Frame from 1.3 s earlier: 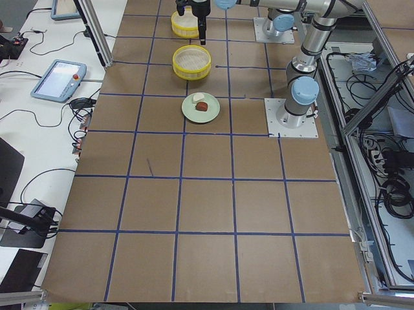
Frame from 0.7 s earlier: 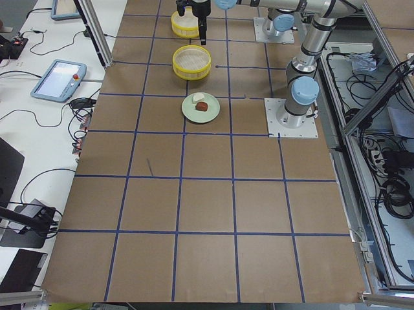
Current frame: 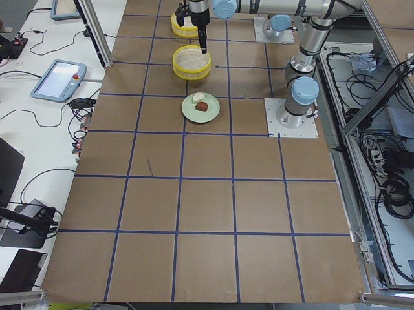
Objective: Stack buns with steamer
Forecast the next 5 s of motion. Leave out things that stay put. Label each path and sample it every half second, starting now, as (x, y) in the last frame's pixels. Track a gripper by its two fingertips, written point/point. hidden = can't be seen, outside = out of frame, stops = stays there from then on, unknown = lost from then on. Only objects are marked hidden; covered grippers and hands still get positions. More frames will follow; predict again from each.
white bun: (198, 98) (198, 98) (198, 98) (198, 96) (197, 89) (196, 81) (194, 75) (191, 70) (189, 65) hidden hidden
yellow steamer tier: (187, 24) (188, 23) (188, 22) (188, 22) (187, 20) (187, 19) (185, 19) (183, 19) (182, 19) (182, 23) (186, 36)
right gripper: (204, 53)/(204, 49) (202, 81)/(201, 78) (200, 95)/(198, 92) (197, 97)/(196, 94) (195, 90)/(194, 86) (194, 82)/(193, 79) (192, 75)/(191, 72) (190, 69)/(189, 65) (188, 65)/(187, 61) (189, 83)/(188, 79) (196, 101)/(195, 97)
left gripper: outside outside outside (187, 7)/(187, 4) (187, 8)/(187, 6) (187, 9)/(187, 7) (186, 10)/(186, 8) (185, 10)/(185, 8) (185, 10)/(185, 8) (187, 14)/(187, 12) (192, 27)/(192, 25)

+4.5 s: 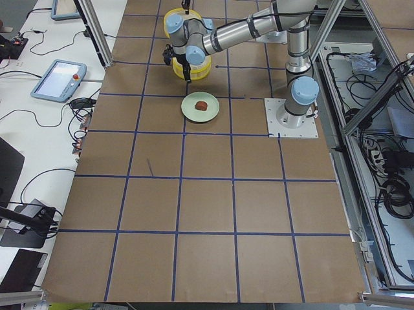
brown bun: (202, 107) (202, 107) (201, 105) (200, 101) (197, 87) (191, 67) hidden hidden hidden hidden (177, 47)
yellow steamer tier: (182, 23) (186, 37) (188, 45) (190, 49) (190, 49) (190, 50) (190, 52) stops
right gripper: (189, 83)/(188, 79) (196, 101)/(195, 97) (199, 107)/(197, 103) (197, 102)/(196, 98) (194, 89)/(194, 85) (188, 69)/(187, 65) (184, 61)/(183, 57) (179, 53)/(179, 50) (179, 49)/(179, 45) (187, 48)/(186, 44) (194, 48)/(193, 44)
left gripper: (187, 14)/(187, 12) (192, 27)/(192, 26) (195, 35)/(195, 33) (196, 39)/(196, 37) (196, 39)/(196, 37) (196, 40)/(196, 38) outside outside outside outside outside

